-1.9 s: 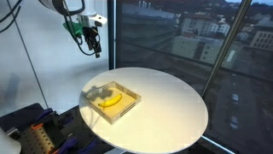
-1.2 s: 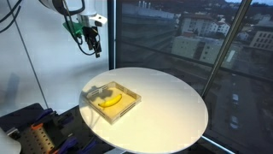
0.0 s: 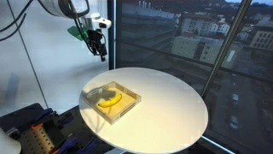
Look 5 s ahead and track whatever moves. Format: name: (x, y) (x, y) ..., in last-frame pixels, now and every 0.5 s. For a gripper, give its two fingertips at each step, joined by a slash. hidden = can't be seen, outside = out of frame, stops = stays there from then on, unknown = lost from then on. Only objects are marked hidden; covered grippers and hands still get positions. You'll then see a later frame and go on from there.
gripper: (103, 61)/(96, 56) (104, 62)/(97, 57) (104, 59)/(97, 54) (105, 59)/(98, 54) (107, 63)/(100, 58) (110, 67)/(103, 62) (113, 70)/(107, 65) (117, 71)/(109, 66) (117, 74)/(109, 69) (117, 78)/(109, 73) (117, 83)/(109, 78)

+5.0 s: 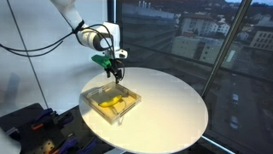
gripper: (117, 83)/(109, 78) (117, 87)/(109, 81) (117, 87)/(109, 82) (116, 87)/(109, 82) (115, 89)/(108, 83) (116, 90)/(108, 84) (116, 92)/(108, 87) (116, 96)/(108, 90) (117, 97)/(109, 91) (117, 99)/(109, 93) (116, 102)/(109, 96)

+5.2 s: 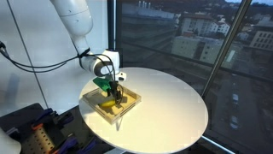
yellow banana: (111, 102) (111, 102) (111, 102) (111, 102) (111, 102) (111, 102) (111, 101) (111, 99) (112, 96) (113, 93) (112, 91)
gripper: (116, 103)/(109, 96) (116, 104)/(109, 98) (116, 105)/(109, 99) (114, 105)/(111, 102) (114, 105)/(111, 102) (114, 105)/(111, 102) (114, 103)/(111, 101) (114, 101)/(111, 99) (115, 99)/(112, 96) (116, 95)/(112, 93) (115, 93)/(112, 91)

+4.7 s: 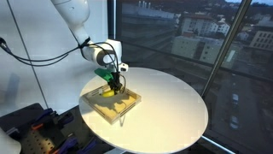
yellow banana: (113, 92) (112, 90) (113, 89) (113, 88) (116, 89) (119, 90) (122, 92) (126, 95) (130, 97) (132, 98) (132, 99)
gripper: (115, 95)/(112, 92) (115, 92)/(112, 90) (115, 90)/(112, 88) (117, 90)/(114, 88) (118, 92)/(116, 89) (120, 93)/(118, 90) (123, 96)/(121, 93) (127, 98)/(125, 95) (130, 101)/(129, 97) (133, 103)/(131, 99) (133, 103)/(131, 100)

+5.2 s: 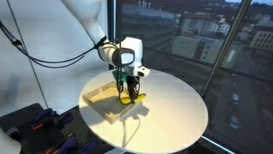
yellow banana: (132, 99) (132, 99) (135, 98) (139, 99) (143, 101) (147, 104) (148, 107) (148, 111) (148, 113) (149, 120) (149, 127)
gripper: (133, 103)/(131, 100) (133, 104)/(131, 100) (134, 103)/(132, 99) (137, 102)/(136, 98) (143, 104)/(142, 100) (146, 108)/(145, 104) (148, 112)/(147, 107) (148, 115)/(147, 110) (147, 117)/(146, 112) (147, 118)/(146, 112) (148, 119)/(146, 109)

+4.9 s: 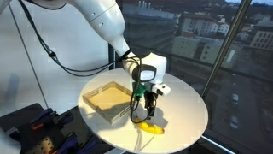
gripper: (148, 119)/(146, 109) (149, 118)/(147, 108) (150, 115)/(146, 105) (150, 111)/(146, 102) (150, 106)/(145, 97) (149, 103)/(143, 93) (146, 100)/(140, 90) (142, 96)/(136, 88) (139, 95)/(132, 86) (137, 93)/(130, 84) (135, 91)/(129, 82)

